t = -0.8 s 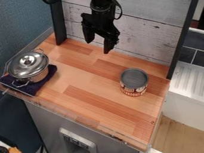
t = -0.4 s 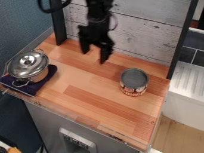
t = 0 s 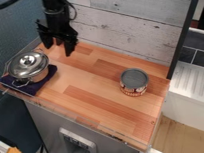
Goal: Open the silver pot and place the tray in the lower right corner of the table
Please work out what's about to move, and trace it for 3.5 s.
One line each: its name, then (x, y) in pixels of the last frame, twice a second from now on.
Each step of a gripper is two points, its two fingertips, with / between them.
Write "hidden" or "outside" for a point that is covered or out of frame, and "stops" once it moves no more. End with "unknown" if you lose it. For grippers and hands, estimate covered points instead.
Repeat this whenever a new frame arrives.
silver pot lid: (28, 64) (28, 64) (28, 64) (27, 64) (37, 60) (80, 70) (98, 95) (115, 109)
silver pot: (28, 68) (28, 68) (28, 68) (29, 68) (34, 68) stops
black robot gripper: (48, 48)/(68, 56) (29, 55)/(49, 61) (16, 59)/(36, 65) (20, 62)/(30, 65) (32, 57)/(40, 60) (74, 67)/(81, 71) (92, 92)/(99, 96) (109, 106)/(115, 110)

